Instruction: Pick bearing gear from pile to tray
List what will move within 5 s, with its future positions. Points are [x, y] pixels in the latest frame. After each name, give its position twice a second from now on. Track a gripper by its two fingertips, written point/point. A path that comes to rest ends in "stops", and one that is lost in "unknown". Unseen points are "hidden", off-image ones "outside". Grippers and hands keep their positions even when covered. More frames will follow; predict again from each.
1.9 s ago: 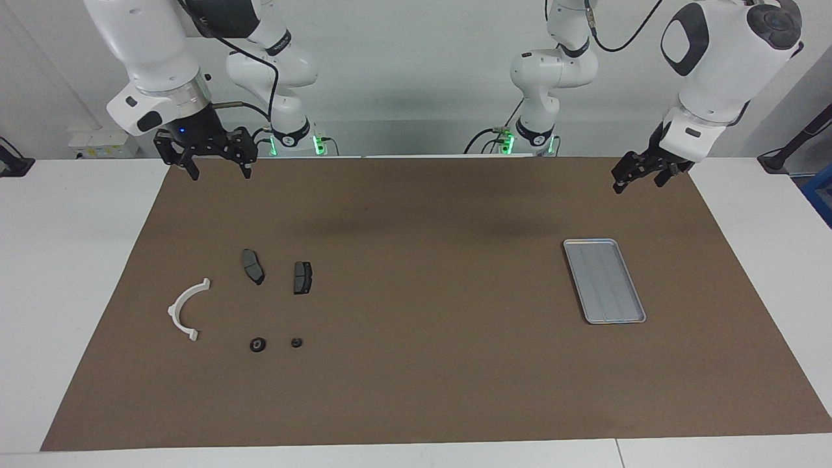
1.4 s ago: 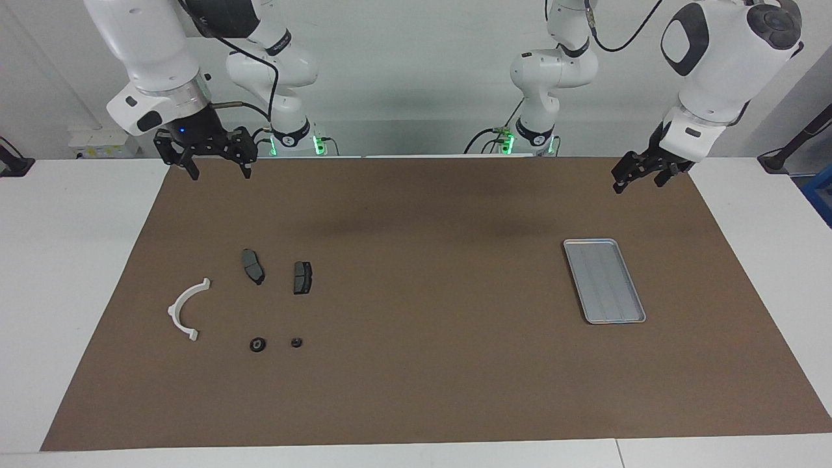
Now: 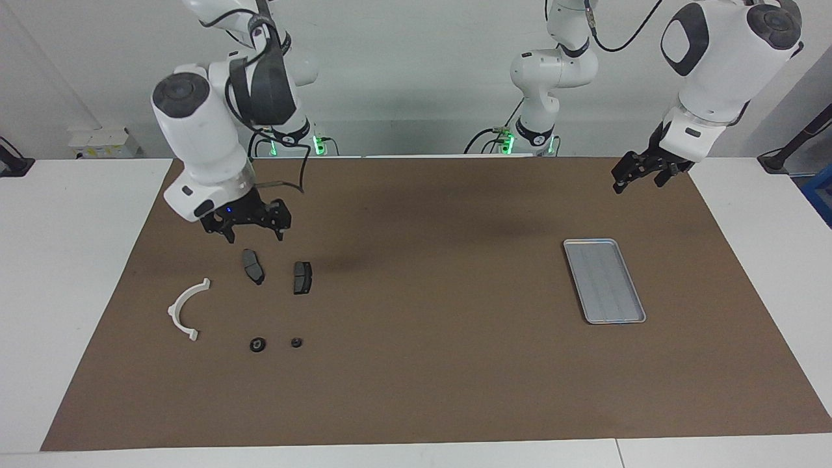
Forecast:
robot's right gripper: [236, 244]/[280, 242] [264, 300]/[304, 302] [270, 329]/[308, 334] [273, 338]/[310, 343] [281, 339]/[310, 346] [288, 346]/[305, 349] [293, 347]/[302, 349] [290, 319]/[299, 321] [392, 235]/[402, 239] [462, 255]/[469, 259] [461, 271]/[469, 275]

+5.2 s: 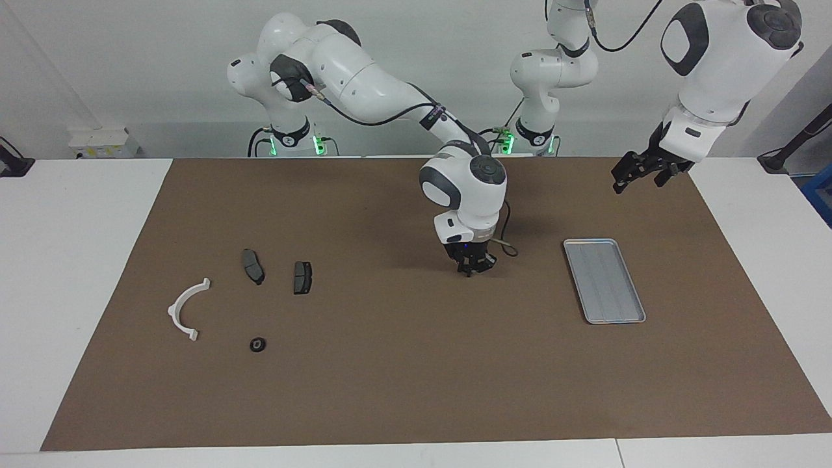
large black bearing gear: [257, 344] [257, 344] [257, 344] [257, 344] [257, 344] [257, 344] [257, 344] [257, 344] [258, 334] [286, 277] [400, 219]
robot's left gripper: [620, 190]/[658, 183] [619, 191]/[656, 183] [532, 234]/[565, 220] [461, 282]/[491, 265] [461, 281]/[485, 267] [453, 276]/[473, 265] [455, 275]/[470, 267] [480, 269]/[487, 265] [598, 240]/[607, 238] [594, 251]/[602, 249] [592, 258]/[600, 256]
robot's right gripper: [461, 271]/[469, 275] [392, 273]/[425, 289] [241, 308]/[285, 310] [226, 335]/[265, 337] [239, 347]/[277, 350] [243, 345]/[278, 348] [245, 343]/[272, 345] [250, 345]/[265, 346] [250, 343]/[264, 344] [267, 270]/[284, 271] [405, 211]/[419, 216]

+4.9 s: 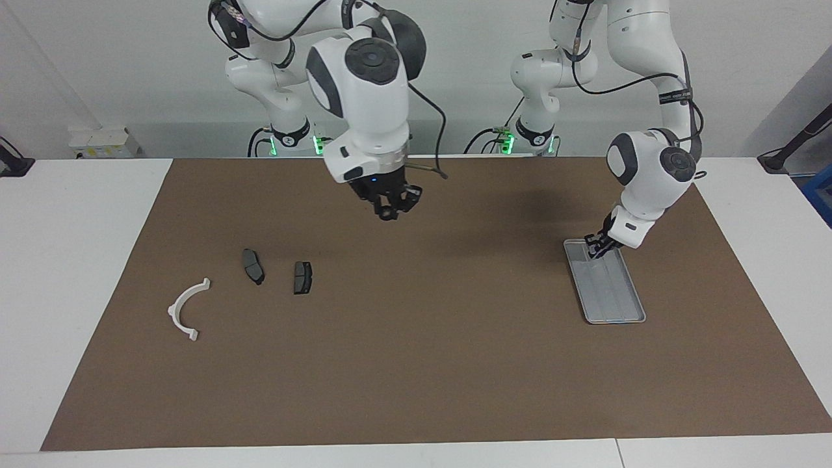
large black bearing gear: [387, 213] [447, 241] [447, 268] [446, 270] [446, 270] [446, 270] [446, 270] [446, 270] [446, 270] [446, 270] [483, 270]
robot's left gripper: [593, 256]/[600, 255] [590, 262]/[598, 260] [583, 258]/[612, 252] [571, 251]/[602, 242] [547, 253]/[577, 242] [482, 264]/[510, 250] [444, 280]/[471, 265] [437, 278]/[462, 265] [438, 279]/[460, 266] [441, 277]/[454, 269] [467, 278]/[477, 271]
robot's right gripper: [378, 212]/[394, 216] [441, 243]/[453, 248] [441, 267]/[453, 272] [442, 270]/[453, 275] [421, 270]/[449, 284] [361, 285]/[397, 297] [322, 291]/[362, 296] [251, 266]/[295, 262] [209, 205]/[257, 201] [199, 182]/[247, 178] [197, 180]/[245, 177]

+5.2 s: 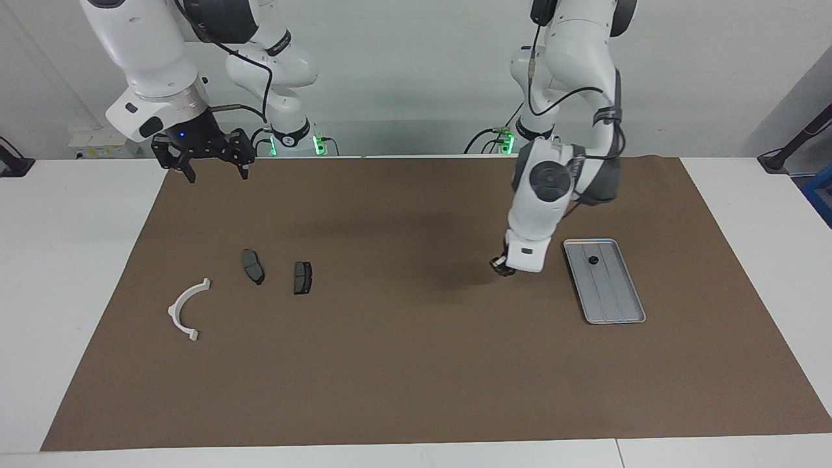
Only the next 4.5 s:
large black bearing gear: [504, 269] [605, 272] [606, 289] stops
robot's left gripper: [506, 274]/[516, 268] [603, 277]/[614, 273] [604, 295]/[614, 291] [596, 294]/[618, 286] [610, 248]/[642, 237] [611, 236]/[643, 225] [617, 223]/[651, 213] [615, 216]/[650, 207] [619, 209]/[655, 201] [626, 193]/[664, 184]

